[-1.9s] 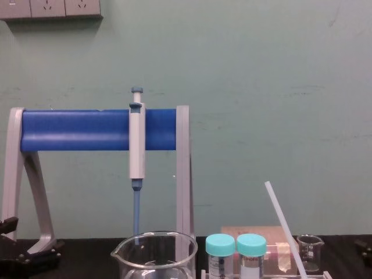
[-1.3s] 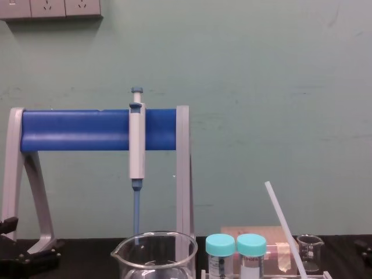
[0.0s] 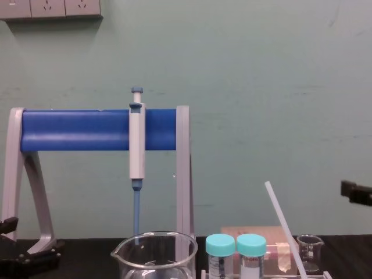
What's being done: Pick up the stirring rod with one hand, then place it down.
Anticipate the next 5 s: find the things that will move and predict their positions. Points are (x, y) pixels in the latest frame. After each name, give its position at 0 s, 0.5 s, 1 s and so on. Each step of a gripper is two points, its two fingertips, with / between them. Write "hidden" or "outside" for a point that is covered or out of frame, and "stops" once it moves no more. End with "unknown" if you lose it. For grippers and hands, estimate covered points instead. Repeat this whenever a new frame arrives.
white stirring rod: (296, 256) (296, 256) (296, 256) (296, 256) (296, 256) (296, 256) (298, 257) (301, 257) (302, 251) (299, 221) (307, 166)
right gripper: (344, 188)/(371, 181) (293, 189)/(331, 183) (274, 206)/(312, 195) (264, 219)/(301, 208) (256, 229)/(294, 217) (259, 228)/(289, 218) (265, 226)/(284, 220) (273, 224)/(280, 221) (274, 216)/(280, 214) (275, 184)/(280, 182) (286, 129)/(293, 127)

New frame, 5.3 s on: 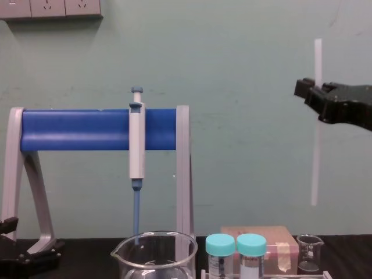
white stirring rod: (316, 122) (323, 121) (322, 124) (321, 125) (322, 126) (323, 126) (322, 125) (323, 126) (321, 132) (313, 160) (308, 192)
right gripper: (297, 88)/(305, 85) (304, 86)/(312, 84) (302, 89)/(310, 86) (301, 90)/(309, 87) (302, 90)/(309, 88) (302, 90)/(310, 87) (302, 89)/(310, 86) (303, 90)/(310, 88) (300, 96)/(308, 94) (290, 123)/(297, 120) (284, 153)/(290, 151)

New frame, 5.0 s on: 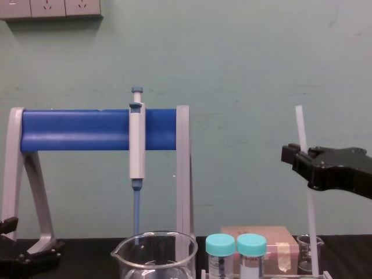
white stirring rod: (308, 192) (305, 205) (304, 220) (302, 229) (300, 237) (299, 246) (300, 251) (296, 252) (292, 255) stops
right gripper: (284, 153)/(290, 151) (281, 167)/(287, 164) (280, 181)/(287, 179) (277, 190)/(283, 188) (274, 200)/(280, 197) (272, 209)/(278, 206) (272, 215)/(278, 212) (267, 216)/(281, 211) (259, 218)/(287, 208) (268, 189)/(304, 179) (300, 173)/(338, 164)

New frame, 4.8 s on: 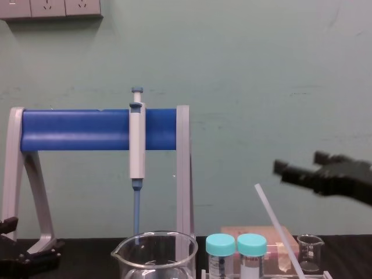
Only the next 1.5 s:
right gripper: (276, 167)/(316, 158) (337, 183)/(371, 174) (340, 192)/(371, 183) (339, 191)/(371, 182)

